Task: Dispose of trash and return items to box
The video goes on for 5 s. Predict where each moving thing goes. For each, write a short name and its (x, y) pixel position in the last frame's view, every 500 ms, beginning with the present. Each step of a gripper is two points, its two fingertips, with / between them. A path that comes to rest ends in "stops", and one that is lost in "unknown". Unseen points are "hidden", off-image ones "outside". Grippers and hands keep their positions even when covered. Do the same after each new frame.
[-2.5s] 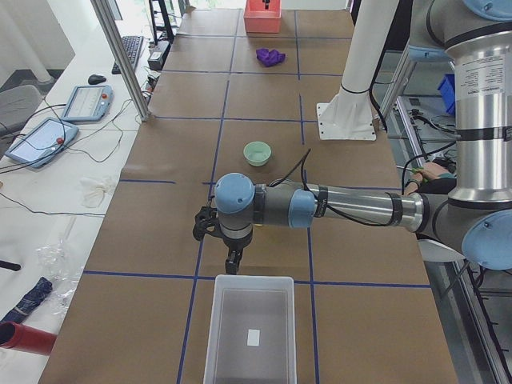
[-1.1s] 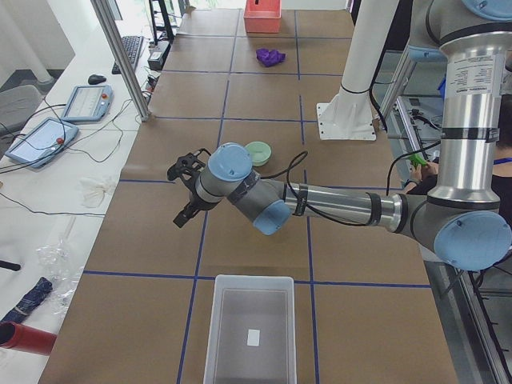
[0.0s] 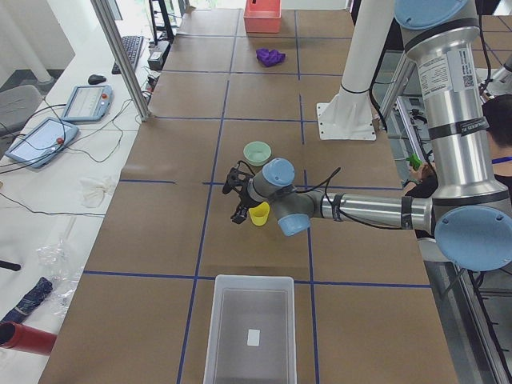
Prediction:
yellow cup: (259, 213) (259, 213) (259, 213) (258, 211) (257, 220) (252, 241) (240, 283) (241, 297) (249, 299) (259, 300) (269, 302)
left gripper: (238, 223)/(234, 218) (249, 226)/(244, 221) (259, 229)/(255, 224) (261, 226)/(257, 222) (255, 234)/(251, 230) (244, 254)/(240, 251) (226, 296)/(222, 292) (233, 321)/(228, 316) (244, 325)/(239, 320) (251, 322)/(246, 317) (258, 319)/(253, 314)

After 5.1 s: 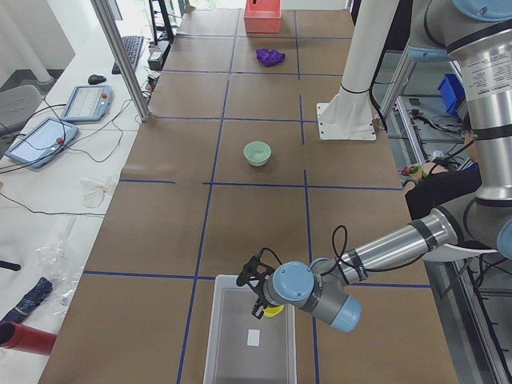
crumpled purple cloth: (270, 57) (270, 57) (270, 57) (270, 57) (270, 57) (270, 57) (270, 57) (270, 57) (270, 57) (268, 50) (264, 38)
left gripper: (258, 318)/(254, 314) (237, 296)/(233, 291) (216, 273)/(212, 268) (199, 256)/(196, 252) (195, 258)/(191, 254) (190, 260)/(187, 256) (187, 261)/(183, 257) (188, 262)/(184, 258) (189, 262)/(185, 258) (190, 263)/(186, 259) (192, 265)/(188, 261)
right gripper: outside outside outside (260, 26)/(263, 26) (262, 39)/(266, 38) (264, 51)/(269, 51) (266, 60)/(272, 60) (268, 60)/(273, 59) (270, 60)/(275, 59) (268, 51)/(273, 50) (264, 34)/(268, 33)

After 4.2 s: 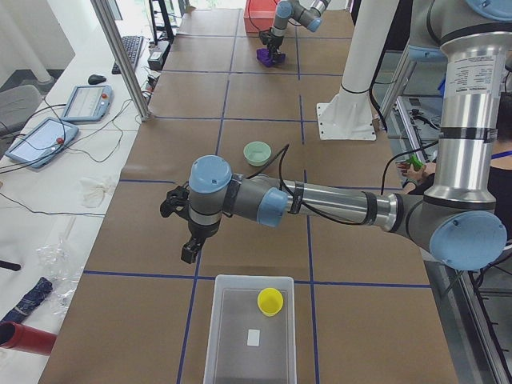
crumpled purple cloth: (270, 57) (266, 44) (262, 32) (261, 19) (266, 2) (264, 9) (262, 16) stops
left gripper: (189, 262)/(185, 258) (191, 264)/(187, 260) (193, 266)/(189, 262) (197, 266)/(193, 262) (204, 261)/(199, 257) (203, 233)/(198, 230) (203, 205)/(199, 202) (212, 183)/(209, 180) (221, 161)/(219, 158) (231, 152)/(230, 149) (244, 156)/(242, 153)
right gripper: (270, 60)/(275, 58) (266, 43)/(270, 42) (262, 26)/(265, 26) (258, 14)/(262, 14) outside outside outside outside outside outside outside

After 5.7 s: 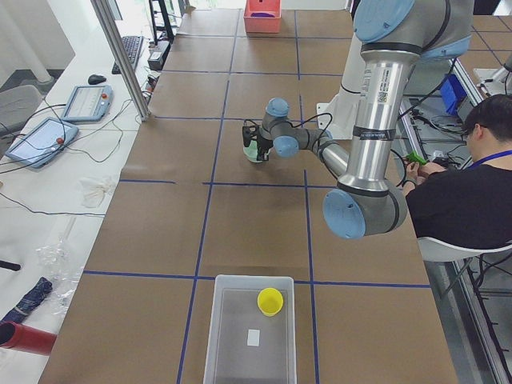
light green bowl: (257, 150) (240, 173) (223, 196) (220, 236) (229, 290) (237, 325) (244, 322) (244, 329) (242, 339) (244, 336) (245, 332)
left gripper: (262, 161)/(258, 158) (238, 184)/(235, 181) (215, 208)/(212, 204) (212, 253)/(207, 249) (224, 318)/(219, 313) (234, 357)/(229, 353) (240, 352)/(235, 348) (233, 342)/(228, 338) (221, 330)/(217, 326) (227, 310)/(223, 307) (233, 291)/(229, 287)

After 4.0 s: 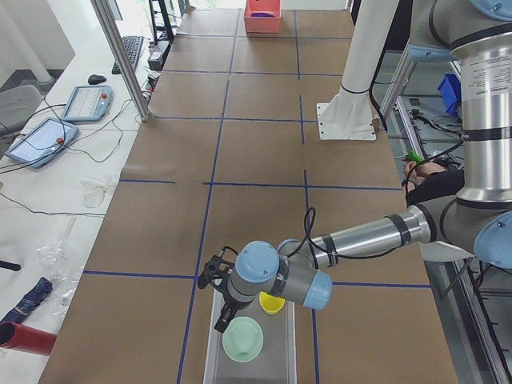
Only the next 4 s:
left gripper: (221, 331)/(217, 327) (227, 312)/(223, 308) (233, 292)/(229, 289) (236, 286)/(232, 283) (238, 290)/(234, 288) stops

